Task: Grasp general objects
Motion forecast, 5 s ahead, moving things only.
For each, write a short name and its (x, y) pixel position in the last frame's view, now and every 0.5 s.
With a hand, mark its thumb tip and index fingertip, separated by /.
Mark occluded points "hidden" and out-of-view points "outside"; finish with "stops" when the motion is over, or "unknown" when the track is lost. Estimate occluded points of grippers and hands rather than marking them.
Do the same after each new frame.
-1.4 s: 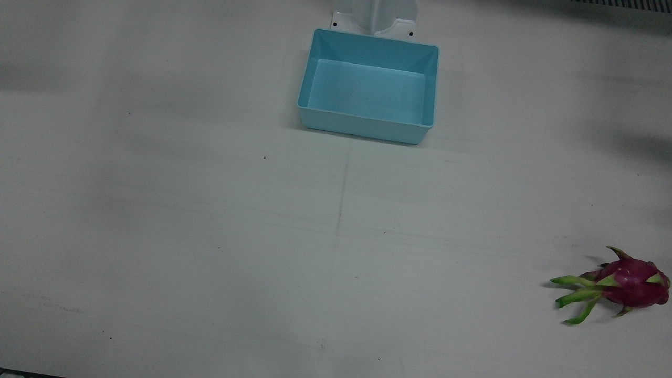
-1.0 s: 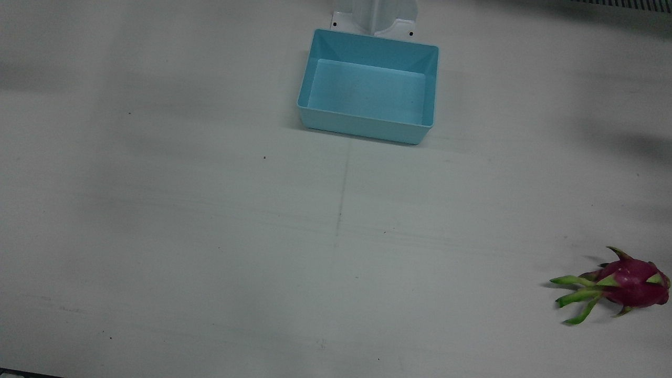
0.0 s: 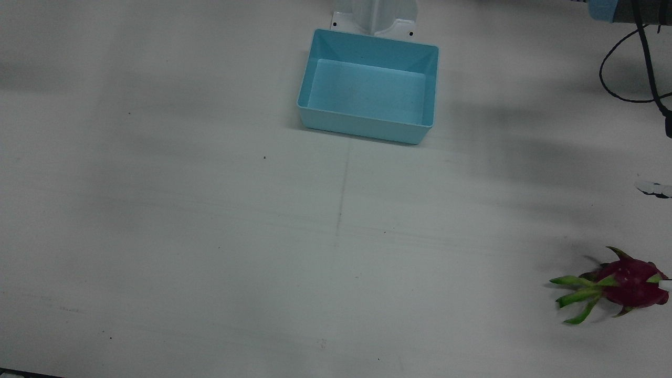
five-fingered robot hand: (637, 186)/(660, 285) (612, 195)/(642, 290) (587, 205)/(625, 295) (580, 221)/(625, 309) (587, 240)/(637, 329) (590, 244)/(640, 330) (591, 240)/(640, 323) (592, 236)/(639, 316) (587, 234)/(633, 312) (588, 237)/(635, 315) (594, 242)/(643, 322)

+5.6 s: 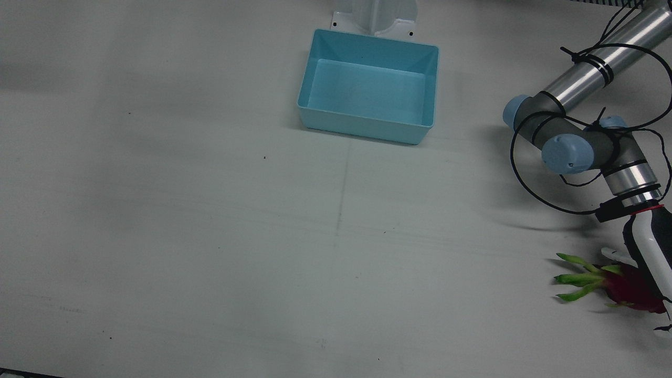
pink dragon fruit with green leaves: (622, 285) (623, 285) (625, 285) (628, 285) (637, 287) (645, 289) (656, 285) (652, 278) (614, 266) (592, 194) (558, 131)
five-fingered robot hand: (602, 250)/(653, 331) (603, 248)/(650, 325) (605, 246)/(647, 318) (606, 244)/(645, 313) (605, 247)/(649, 313) (604, 250)/(652, 314) (619, 243)/(663, 310) (628, 233)/(658, 308) (604, 227)/(607, 305) (601, 172)/(570, 229) (577, 119)/(526, 158)

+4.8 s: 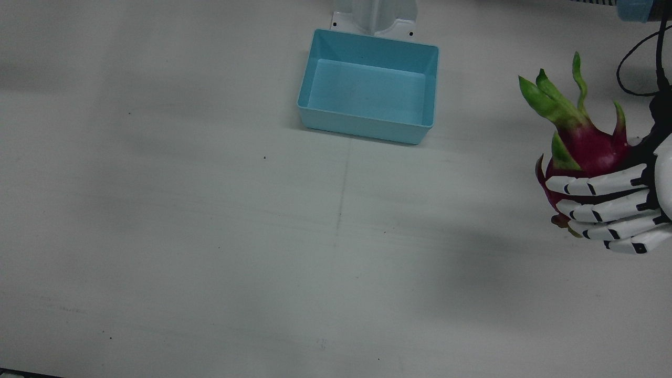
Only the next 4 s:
pink dragon fruit with green leaves: (580, 151) (525, 101) (470, 50) (422, 5) hidden hidden hidden hidden (382, 82)
five-fingered robot hand: (598, 139)/(547, 184) (546, 90)/(495, 120) (493, 42)/(443, 56) (446, 0)/(397, 0) outside outside outside outside outside

